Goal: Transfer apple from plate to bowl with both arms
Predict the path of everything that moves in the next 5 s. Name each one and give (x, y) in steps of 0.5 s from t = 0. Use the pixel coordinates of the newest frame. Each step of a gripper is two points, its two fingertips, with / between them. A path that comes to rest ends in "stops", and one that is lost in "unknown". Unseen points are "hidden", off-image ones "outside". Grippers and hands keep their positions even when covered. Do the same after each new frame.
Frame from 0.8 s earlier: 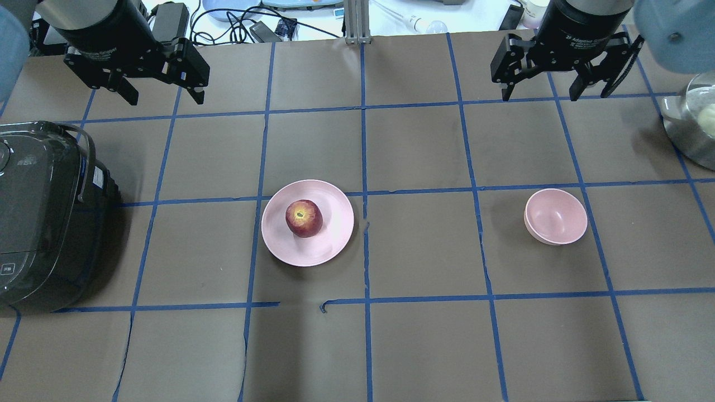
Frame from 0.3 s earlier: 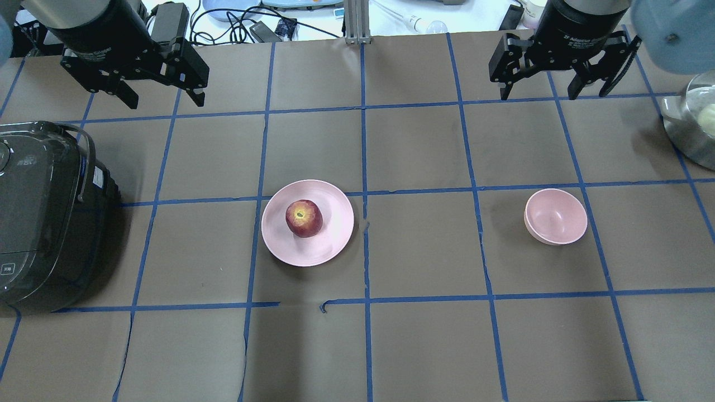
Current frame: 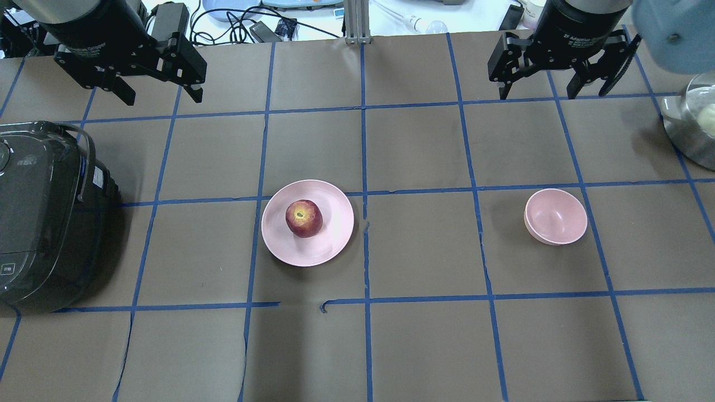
small pink bowl: (555, 217) (555, 217) (555, 217) (555, 217) (555, 217) (555, 217) (557, 224) (542, 208) (482, 210) (443, 224) (438, 226)
robot's left gripper: (136, 100)/(198, 97) (138, 98)/(200, 95) (138, 99)/(200, 96) (140, 99)/(202, 96) (144, 113)/(205, 110) (165, 124)/(223, 120) (199, 137)/(252, 130) (238, 162)/(287, 155) (260, 195)/(304, 187) (271, 203)/(314, 195) (279, 207)/(320, 200)
robot's right gripper: (505, 93)/(569, 93) (505, 97)/(568, 96) (505, 99)/(567, 99) (506, 138)/(564, 137) (516, 194)/(565, 193) (513, 222)/(550, 220) (529, 225)/(533, 225) (515, 204)/(518, 203) (441, 207)/(443, 207) (411, 221)/(416, 221) (417, 178)/(449, 177)

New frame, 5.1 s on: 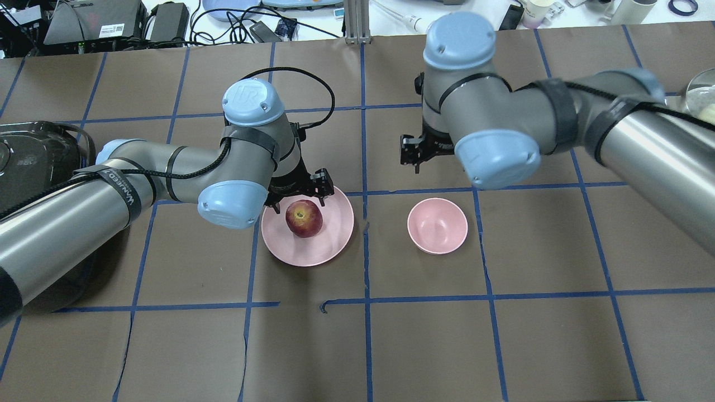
red apple: (304, 218) (307, 218) (310, 216) (328, 201) (373, 190) (419, 202) (431, 216) (438, 224) stops
robot's left gripper: (280, 208)/(321, 201) (286, 212)/(325, 202) (295, 212)/(322, 204) (308, 187)/(336, 175) (361, 183)/(388, 167) (400, 204)/(427, 186) (416, 217)/(440, 199) (417, 226)/(442, 209) (407, 218)/(442, 193) (347, 198)/(386, 180) (228, 155)/(273, 147)
robot's right gripper: (423, 166)/(462, 164) (482, 103)/(539, 102) (499, 89)/(565, 92) (497, 88)/(563, 91) (498, 89)/(563, 88) (497, 85)/(562, 90) (497, 86)/(562, 92) (497, 87)/(562, 93) (496, 89)/(561, 95) (496, 91)/(560, 96) (493, 98)/(556, 103)

